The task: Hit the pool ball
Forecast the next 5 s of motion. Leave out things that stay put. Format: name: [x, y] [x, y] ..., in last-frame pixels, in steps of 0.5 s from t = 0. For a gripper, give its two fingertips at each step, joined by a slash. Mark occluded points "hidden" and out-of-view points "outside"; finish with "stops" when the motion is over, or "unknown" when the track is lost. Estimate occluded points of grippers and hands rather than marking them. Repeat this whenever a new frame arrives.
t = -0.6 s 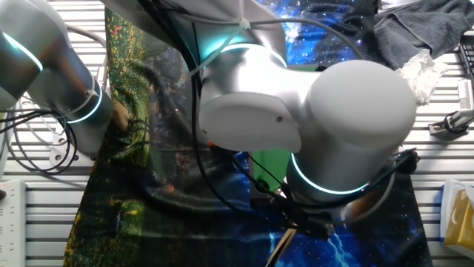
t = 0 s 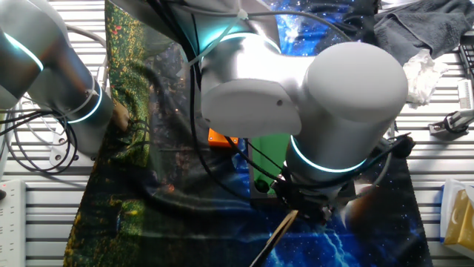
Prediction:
wooden pool cue with black handle: [294, 214] [295, 213] [296, 212] [295, 214] [292, 212] [293, 204] [298, 199] [302, 192] [305, 185] [308, 183] [311, 182]
gripper: [292, 211]/[297, 215] [294, 200]/[299, 204] [294, 205]/[299, 209] [291, 213]/[296, 217] [291, 213]/[296, 217] [294, 200]/[299, 204] [296, 195]/[300, 200] [302, 191]/[305, 196] [307, 181]/[309, 187] [312, 180]/[313, 186] [315, 179]/[316, 185]

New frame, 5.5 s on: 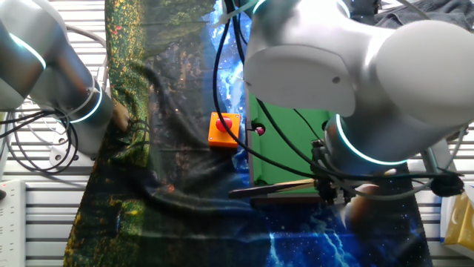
wooden pool cue with black handle: [313, 182] [313, 183] [313, 184] [314, 179] [312, 161] [310, 148] [309, 144] stops
gripper: [316, 178]/[318, 184] [316, 178]/[318, 184] [316, 178]/[317, 184] [316, 179]/[319, 184] [314, 150]/[316, 155] [315, 135]/[316, 141] [314, 136]/[315, 141] [312, 139]/[313, 144] [311, 139]/[312, 144] [310, 139]/[312, 147] [312, 128]/[318, 146]

